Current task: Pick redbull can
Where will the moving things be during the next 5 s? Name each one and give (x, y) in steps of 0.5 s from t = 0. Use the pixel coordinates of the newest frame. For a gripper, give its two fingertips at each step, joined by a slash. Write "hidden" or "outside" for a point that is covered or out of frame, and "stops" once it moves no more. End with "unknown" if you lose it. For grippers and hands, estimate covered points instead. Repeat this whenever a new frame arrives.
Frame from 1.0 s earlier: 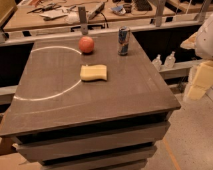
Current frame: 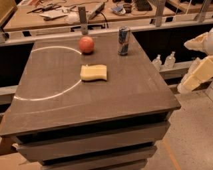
blue and silver Red Bull can: (124, 41) (124, 41) (124, 41) (124, 41) (124, 41) (124, 41) (124, 41) (124, 41) (124, 41) (121, 42) (118, 39)
robot gripper: (180, 90)/(185, 44) (170, 79)/(182, 43) (159, 73)/(175, 43) (156, 71)/(173, 42) (151, 67)/(169, 40) (143, 59)/(162, 35) (134, 53)/(154, 35) (124, 52)/(142, 35) (115, 51)/(129, 35) (113, 46)/(119, 37) (111, 42)/(114, 35)

